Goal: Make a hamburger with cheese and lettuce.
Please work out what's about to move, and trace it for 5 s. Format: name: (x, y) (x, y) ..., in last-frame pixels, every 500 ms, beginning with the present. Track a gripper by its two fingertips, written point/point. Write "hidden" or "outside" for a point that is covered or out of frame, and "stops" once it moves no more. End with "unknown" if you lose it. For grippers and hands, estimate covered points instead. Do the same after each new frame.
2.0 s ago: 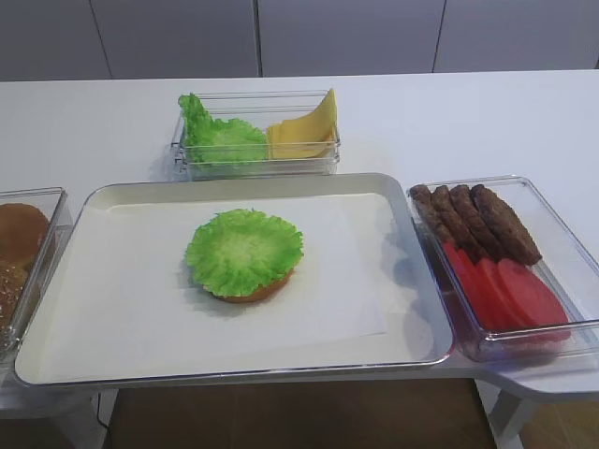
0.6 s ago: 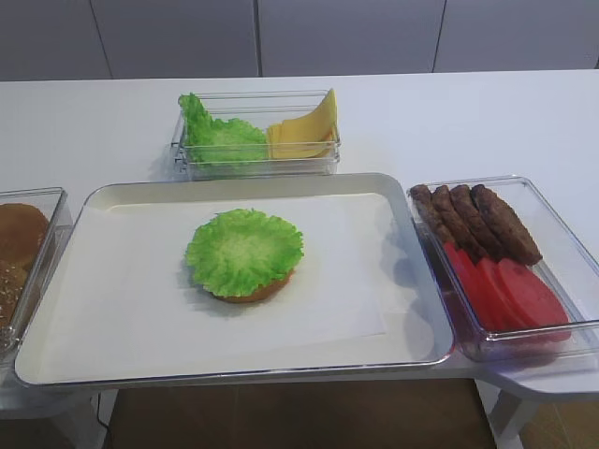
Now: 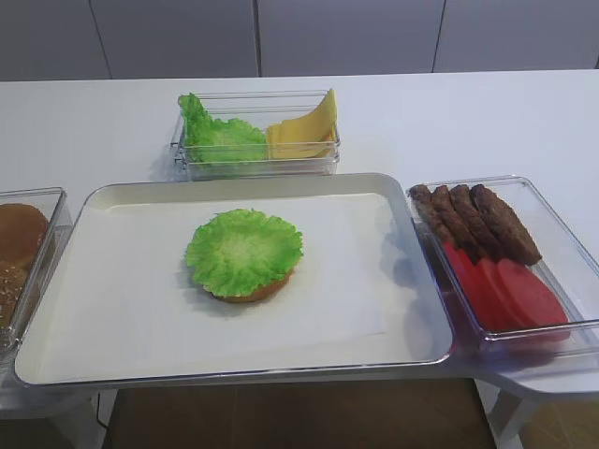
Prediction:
red tomato slice: (473, 285) (473, 285) (473, 285) (473, 285) (474, 286) (476, 287) (477, 284) (467, 251) (456, 217) (431, 177) (358, 147)
robot's right gripper: outside outside (547, 138)/(590, 141) (452, 236)/(494, 231) (444, 281)/(480, 271) (442, 280)/(466, 273) (448, 273)/(457, 271) (452, 273)/(458, 271) (447, 233)/(454, 232) (419, 152)/(425, 150) (341, 128)/(348, 126)

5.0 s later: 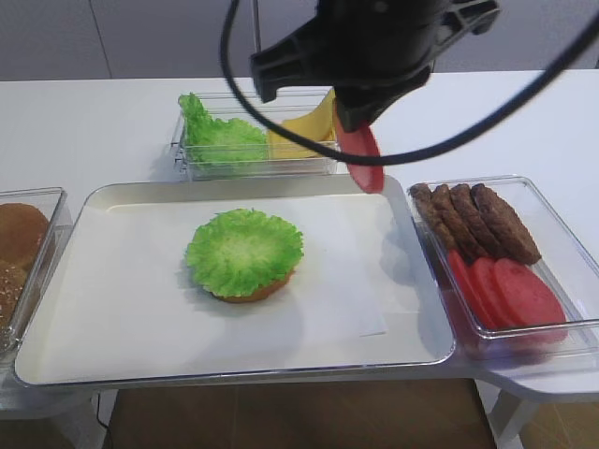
red tomato slice: (358, 147) (284, 176) (282, 196) (279, 216) (276, 228) (255, 242) (252, 251) stops
robot's right gripper: (341, 128)/(348, 126) (262, 161)/(267, 158) (259, 202)/(264, 199) (257, 209)/(261, 206) (249, 218)/(260, 210) (225, 225)/(244, 215) (211, 232)/(244, 215) (291, 181)/(324, 171) (456, 100)/(496, 95) outside outside

